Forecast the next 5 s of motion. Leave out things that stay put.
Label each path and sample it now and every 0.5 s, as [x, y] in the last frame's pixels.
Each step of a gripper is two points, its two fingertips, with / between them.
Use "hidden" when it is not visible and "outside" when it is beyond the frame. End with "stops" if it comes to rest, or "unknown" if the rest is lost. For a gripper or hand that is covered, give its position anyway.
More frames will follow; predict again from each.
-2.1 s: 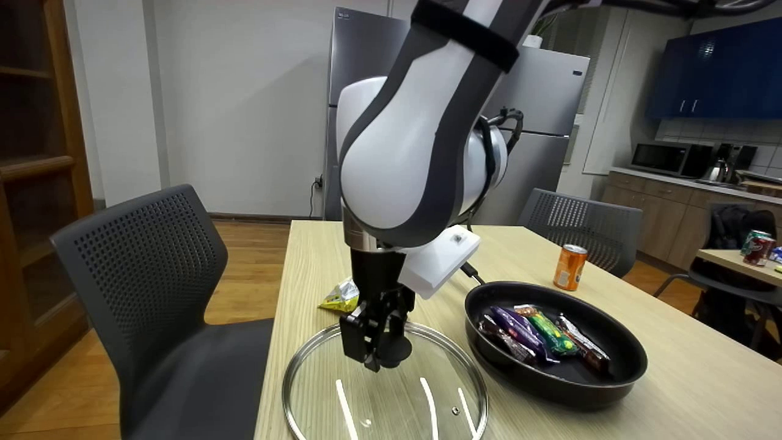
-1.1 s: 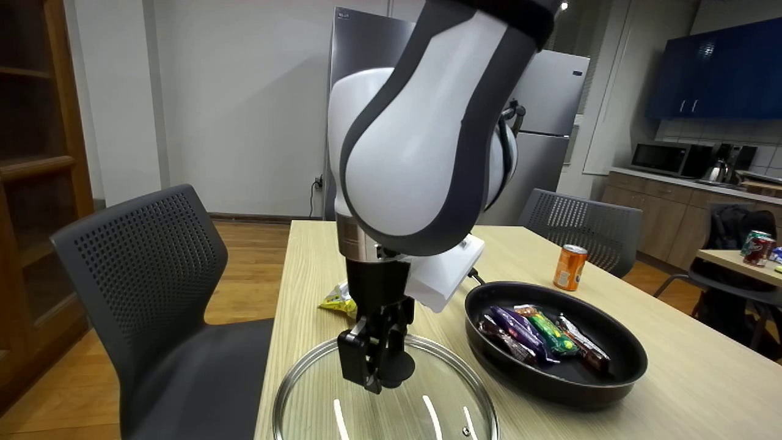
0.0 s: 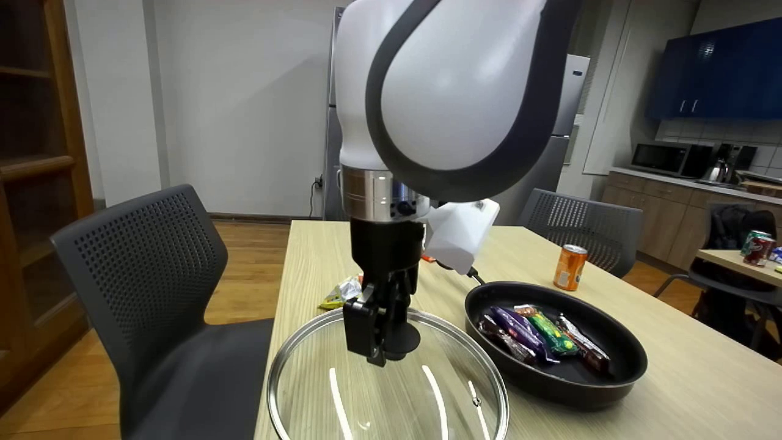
glass lid with black knob: [387, 391] [396, 372] [420, 356] [457, 344] [494, 332] [531, 320] [558, 318] [575, 319] [577, 325] [568, 321] [559, 319]
gripper: [394, 331]/[377, 363] [401, 313]/[385, 344] [422, 295]/[407, 324] [451, 281]/[438, 305] [487, 274]/[474, 296] [523, 272]/[510, 291] [550, 270]/[537, 287] [568, 275]/[556, 292] [569, 282]/[557, 299] [561, 280]/[548, 296] [555, 280]/[542, 295]

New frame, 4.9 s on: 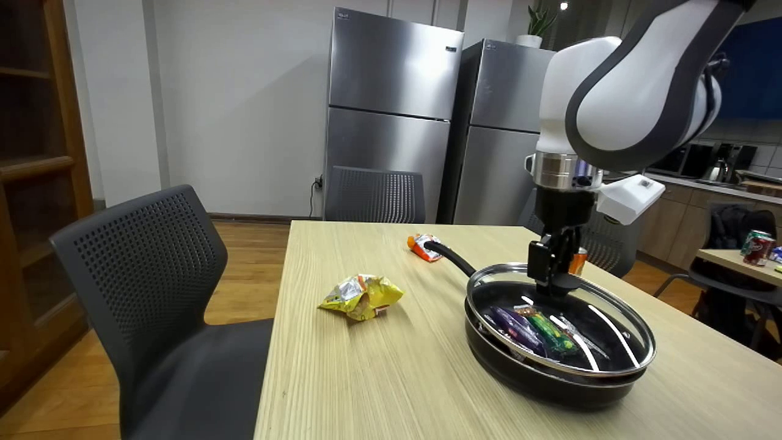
gripper: [556, 280]/[544, 295] [550, 283]/[537, 298] [549, 286]/[536, 301] [550, 289]/[537, 304] [551, 284]/[535, 302] [551, 275]/[531, 297] [552, 270]/[531, 292] [569, 253]/[547, 273] [593, 243]/[571, 263] [624, 242]/[602, 263] [626, 245]/[604, 267]

